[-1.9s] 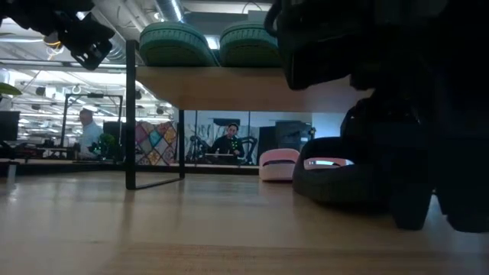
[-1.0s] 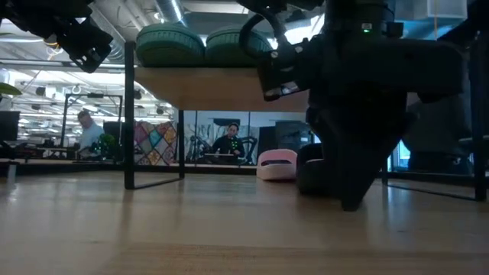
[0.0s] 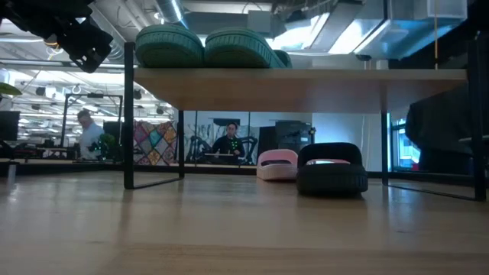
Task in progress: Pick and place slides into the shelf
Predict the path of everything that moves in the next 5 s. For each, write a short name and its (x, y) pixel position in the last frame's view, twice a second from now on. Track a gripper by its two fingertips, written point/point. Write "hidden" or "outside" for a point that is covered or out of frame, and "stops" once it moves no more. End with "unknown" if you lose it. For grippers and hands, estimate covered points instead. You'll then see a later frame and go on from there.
black slide sandal: hidden hidden hidden hidden hidden hidden hidden (475, 131) (456, 137) (454, 152) (460, 177)
robot's left gripper: (110, 40)/(90, 16) (112, 39)/(92, 16) (112, 39)/(92, 16) (112, 39)/(92, 16) (113, 39)/(93, 17) (113, 39)/(93, 17) (113, 39)/(93, 17) (112, 40)/(92, 19) (105, 41)/(81, 19) stops
robot's right gripper: outside outside outside outside outside outside outside outside (472, 103)/(472, 103) (469, 119)/(464, 117) (480, 121)/(467, 118)

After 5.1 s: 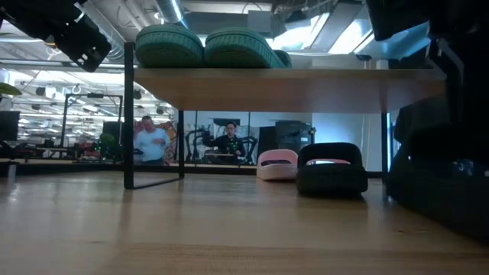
black slide sandal: (461, 182) (461, 182) (461, 182) (460, 182) (454, 181) (447, 181) (443, 179) (432, 176) (423, 174) (421, 173) (419, 173)
robot's left gripper: (103, 40)/(79, 18) (103, 40)/(79, 18) (103, 40)/(79, 18) (98, 53)/(74, 32) (97, 57)/(74, 37) stops
robot's right gripper: (480, 122)/(468, 119) (455, 14)/(442, 48) outside outside outside outside outside outside (474, 156)/(457, 154) (456, 155)/(444, 150) (424, 118)/(415, 121)

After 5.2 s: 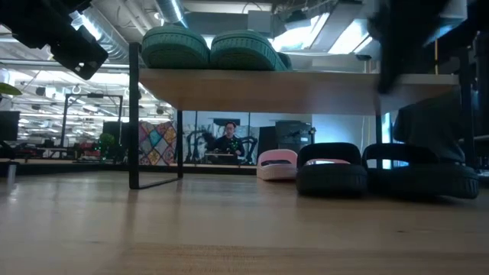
robot's right gripper: (393, 64)/(388, 79) (296, 81)/(301, 92) (325, 130)/(322, 129) (323, 132)/(319, 130) (327, 148)/(325, 146) (331, 151)/(330, 149) (338, 144)/(331, 140) (382, 32)/(358, 51) (431, 147)/(388, 144) (348, 104)/(348, 91) (325, 142)/(324, 126)

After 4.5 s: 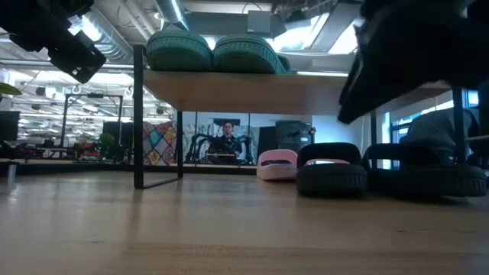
black slide sandal: (332, 170) (332, 170) (332, 170) (332, 170) (332, 170) (332, 170) (334, 170) (335, 170) (349, 171) (363, 172) (377, 173)
black slide sandal: (424, 173) (424, 173) (424, 173) (424, 173) (424, 173) (424, 173) (424, 173) (425, 173) (433, 173) (441, 174) (449, 174)
wooden shelf with black metal frame: (300, 114) (300, 114) (300, 114) (300, 114) (300, 114) (300, 114) (300, 114) (300, 114) (304, 114) (308, 114) (312, 114)
green slide sandal: (181, 52) (181, 52) (181, 52) (181, 52) (181, 52) (181, 52) (181, 52) (181, 52) (186, 52) (190, 51) (195, 51)
green slide sandal: (250, 55) (250, 55) (250, 55) (250, 55) (250, 55) (250, 55) (250, 55) (250, 55) (254, 55) (259, 54) (264, 54)
robot's right gripper: (348, 104)/(348, 91) (325, 142)/(324, 126) (348, 175)/(342, 157) (348, 176)/(342, 158) (348, 176)/(342, 158) (341, 176)/(336, 158) (342, 174)/(339, 165) (341, 171)/(340, 168) (353, 162)/(352, 160) (397, 163)/(396, 161) (418, 167)/(415, 165)

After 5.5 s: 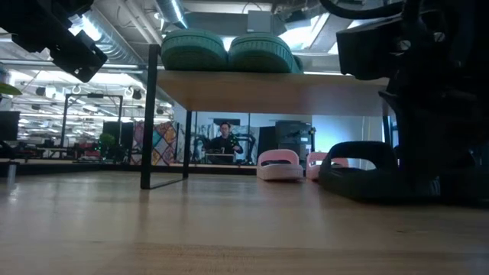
robot's left gripper: (97, 63)/(74, 45) (97, 63)/(74, 45) (96, 60)/(73, 40) outside (126, 16)/outside (140, 36)/(141, 26) (143, 44)/(148, 37) stops
robot's right gripper: (422, 170)/(414, 164) (420, 168)/(398, 149) (359, 47)/(343, 50) outside outside (314, 56)/(319, 61) (317, 109)/(321, 113) (315, 132)/(317, 135) (317, 151)/(318, 154) (316, 156)/(318, 159) (320, 163)/(321, 166)

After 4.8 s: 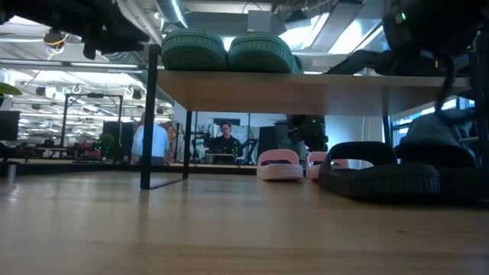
pink slide sandal: (280, 166) (277, 166) (275, 166) (272, 166) (269, 166) (266, 166) (264, 166) (264, 166) hidden hidden (264, 166)
pink slide sandal: (327, 166) (322, 160) (318, 154) (314, 150) hidden hidden hidden (249, 44) (359, 148) (360, 164) (366, 190)
robot's left gripper: (145, 46)/(150, 39) (144, 48)/(149, 41) (144, 48)/(149, 41) (144, 51)/(149, 45) (141, 60)/(146, 56) (144, 59)/(147, 53) (128, 89)/(125, 81) (121, 98)/(119, 90) stops
robot's right gripper: (316, 158)/(318, 160) (320, 164)/(320, 164) (314, 147)/(314, 147) (307, 103)/(307, 103) (307, 2)/(307, 2) outside outside outside (293, 26)/(293, 26) (291, 51)/(291, 53) (291, 48)/(291, 55)

